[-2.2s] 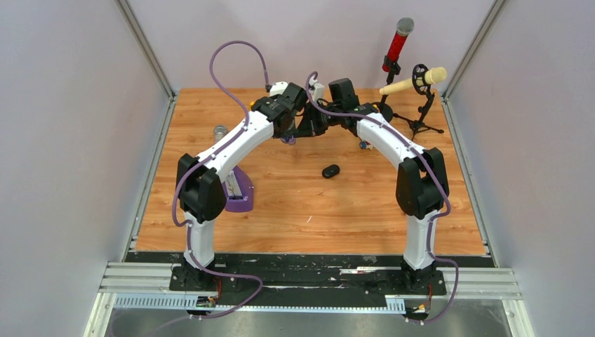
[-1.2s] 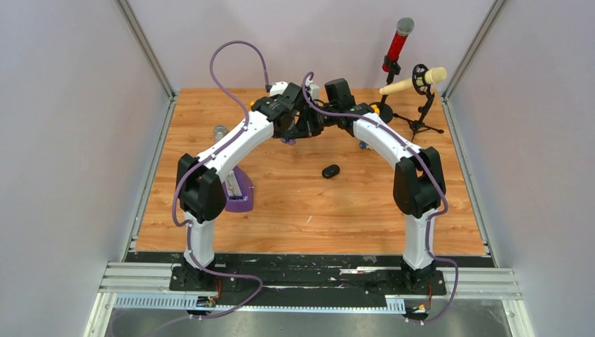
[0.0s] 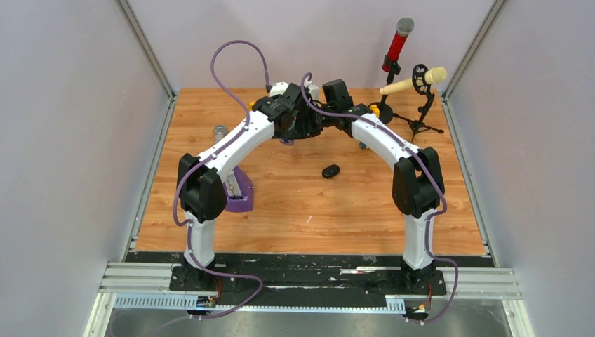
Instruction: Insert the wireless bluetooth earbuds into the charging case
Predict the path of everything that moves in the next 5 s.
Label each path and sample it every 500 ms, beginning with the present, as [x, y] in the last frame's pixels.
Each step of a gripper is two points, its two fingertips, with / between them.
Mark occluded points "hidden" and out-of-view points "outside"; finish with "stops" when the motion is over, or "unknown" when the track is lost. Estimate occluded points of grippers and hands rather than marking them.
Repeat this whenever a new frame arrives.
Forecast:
purple earbud charging case: [287, 139] [290, 139] [298, 140] [301, 141] [301, 143] [300, 144] [303, 141] [306, 141] [307, 156] [325, 162] [327, 165]
robot's left gripper: [280, 134]/[283, 133] [281, 133]/[285, 133] [291, 133]/[295, 132] [295, 134]/[298, 134] [294, 135]/[298, 135] [294, 137]/[297, 137] [297, 135]/[301, 135] [300, 133]/[303, 134] [303, 149]/[305, 151] [323, 154]/[325, 156] [325, 157]/[327, 159]
robot's right gripper: [288, 137]/[292, 136] [295, 131]/[296, 131] [298, 131]/[298, 131] [300, 133]/[301, 133] [300, 135]/[301, 135] [300, 139]/[301, 139] [305, 128]/[306, 128] [322, 127]/[327, 126] [336, 150]/[340, 142] [338, 163]/[336, 150] [336, 164]/[331, 150]

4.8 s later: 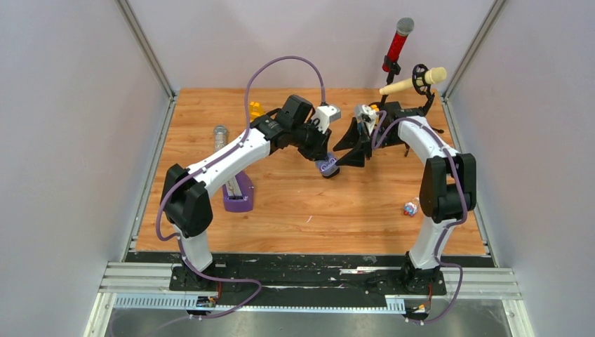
purple earbud charging case: [327, 165] [326, 165] [326, 164] [325, 164] [325, 164] [324, 164] [322, 162] [321, 162] [317, 163] [314, 163] [311, 163]
robot's left gripper: [326, 157]/[328, 159] [324, 157]/[326, 159] [323, 155]/[325, 157] [323, 155]/[325, 157] [324, 156]/[326, 158] [323, 155]/[325, 157] [319, 149]/[328, 156] [297, 131]/[313, 139] [294, 146]/[312, 154] [295, 147]/[313, 156] [259, 118]/[282, 124]
robot's right gripper: [336, 163]/[333, 150] [337, 168]/[332, 153] [336, 167]/[332, 156] [333, 170]/[329, 160] [331, 169]/[329, 163] [331, 168]/[329, 162] [329, 165]/[327, 161] [328, 166]/[326, 162] [322, 166]/[320, 162] [320, 164]/[320, 161] [311, 166]/[314, 164]

